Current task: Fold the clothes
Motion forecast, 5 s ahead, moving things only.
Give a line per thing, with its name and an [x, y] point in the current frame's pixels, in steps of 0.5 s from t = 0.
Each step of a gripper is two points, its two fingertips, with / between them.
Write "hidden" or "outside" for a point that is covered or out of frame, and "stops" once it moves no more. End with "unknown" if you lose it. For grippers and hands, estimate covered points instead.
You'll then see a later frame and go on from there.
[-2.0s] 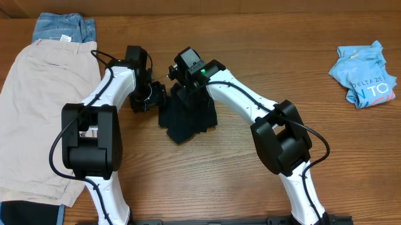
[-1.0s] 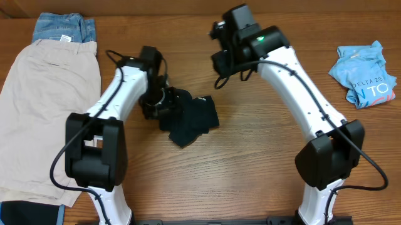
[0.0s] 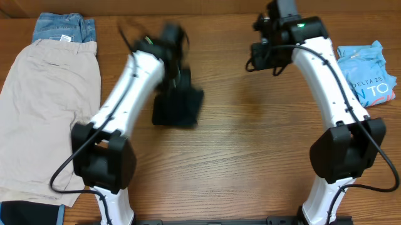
black T-shirt: [179, 103] [192, 100] [204, 98] [204, 98] [204, 98] [201, 86] [195, 59] [169, 48] [153, 74] [150, 79] [150, 79]
robot's left gripper: [178, 75]/[178, 75] [200, 43]/[200, 43] [116, 59]/[140, 65] [136, 57]/[158, 59] [159, 81]/[174, 80] [173, 74]/[173, 74] [169, 22]/[169, 22] [120, 27]/[121, 27] [130, 64]/[134, 64] [134, 70]/[141, 71] [145, 76]/[153, 77]
robot's right gripper: [256, 65]/[265, 63] [272, 65]/[282, 65] [277, 66]/[287, 66] [270, 67]/[285, 66] stops

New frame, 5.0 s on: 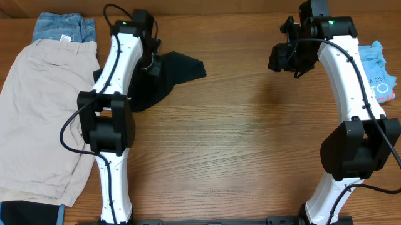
black T-shirt: [150, 79] [150, 79] [150, 77] [150, 71] [151, 60] [138, 69] [163, 49] [183, 38] [191, 48] [184, 65] [174, 69]
robot's left gripper: [145, 76]/[153, 77] [145, 80]/[151, 81] [145, 82]/[145, 82] [133, 32]/[133, 32] [101, 11]/[101, 11] outside outside outside outside [107, 46]/[107, 46] [120, 48]/[120, 48]
robot's right gripper: [269, 68]/[284, 68] [269, 69]/[284, 68] [269, 68]/[284, 68] [268, 68]/[282, 68] [249, 63]/[263, 61] [231, 61]/[245, 57] [287, 53]/[303, 57] [290, 55]/[306, 61] [285, 58]/[301, 62] [283, 58]/[299, 62] [227, 42]/[244, 38]

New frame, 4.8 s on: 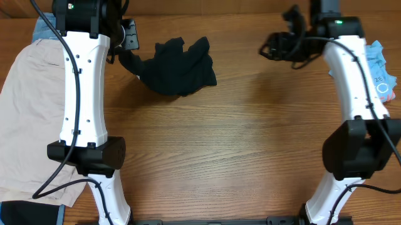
black T-shirt: [174, 69] [174, 69] [174, 71] [174, 71] [190, 57] [206, 42] [217, 46] [220, 78] [224, 91] [215, 94] [212, 94]
robot's left gripper: [120, 48]/[120, 48] [121, 50]/[121, 50] [124, 57]/[124, 57] [124, 55]/[124, 55] [121, 54]/[121, 54] [107, 2]/[107, 2] [135, 43]/[135, 43] [151, 85]/[151, 85] [150, 101]/[150, 101] [130, 96]/[130, 96] [132, 95]/[132, 95]
robot's right gripper: [255, 52]/[272, 52] [204, 50]/[220, 43] [194, 53]/[210, 47] [193, 55]/[201, 52] [202, 56]/[202, 56] outside [283, 51]/[283, 51] [283, 80]/[283, 80] [279, 132]/[285, 132] [280, 128]/[288, 129] [265, 132]/[274, 134]

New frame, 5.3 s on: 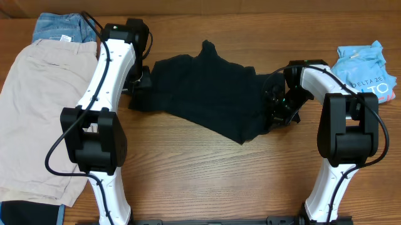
black T-shirt: [212, 94] [209, 84] [210, 77] [209, 81] [209, 86] [209, 89] stops
robot's left gripper: [132, 95]/[132, 95] [114, 51]/[114, 51] [121, 62]/[122, 62] [122, 72]/[122, 72] [134, 84]/[135, 84] stops
robot's right gripper: [266, 130]/[267, 130] [292, 63]/[293, 63] [294, 91]/[295, 91] [288, 115]/[291, 116] [285, 119]/[294, 120] [274, 117]/[282, 118] [270, 118]/[278, 118] [270, 117]/[279, 118] [270, 117]/[279, 118] [270, 119]/[278, 120] [273, 123]/[276, 123]

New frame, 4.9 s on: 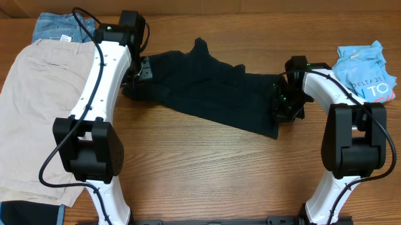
black T-shirt: [209, 90] [210, 89] [211, 89] [209, 82] [194, 66] [195, 42] [197, 18] [197, 2] [207, 54] [212, 77] [212, 82]
robot's left gripper: [135, 84]/[135, 84] [134, 86]/[134, 86] [134, 86]/[134, 86] [130, 68]/[130, 68] [77, 40]/[77, 40] [67, 40]/[67, 40] outside outside [136, 88]/[136, 88] [141, 126]/[141, 126] [141, 132]/[141, 132]
robot's right gripper: [273, 122]/[275, 122] [278, 117]/[280, 117] [279, 118]/[282, 119] [285, 94]/[285, 94] [327, 51]/[327, 51] [334, 40]/[336, 40] [293, 10]/[295, 10] [307, 7]/[311, 7] [299, 86]/[301, 87] [296, 117]/[296, 118] [296, 127]/[296, 127]

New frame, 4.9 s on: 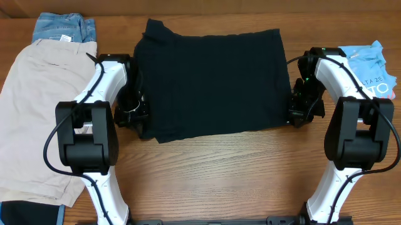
black T-shirt: [212, 83] [211, 78] [211, 70] [211, 68] [211, 67] [211, 67] [211, 67] [211, 67] [211, 67] [211, 67] [210, 75]
robot's left gripper: [141, 133]/[141, 133] [137, 107]/[137, 107] [134, 88]/[134, 88] [136, 80]/[136, 80] [135, 74]/[136, 74] [134, 73]/[137, 71] [134, 85]/[138, 84] [135, 87]/[138, 86] [134, 95]/[140, 93] [136, 104]/[142, 102] [137, 106]/[137, 106]
robot's right gripper: [296, 128]/[296, 128] [295, 109]/[296, 109] [294, 90]/[294, 90] [293, 81]/[294, 81] [291, 76]/[293, 76] [290, 79]/[291, 79] [289, 78]/[292, 79] [286, 74]/[295, 75] [283, 88]/[300, 91] [285, 101]/[290, 102] [287, 102]/[287, 102]

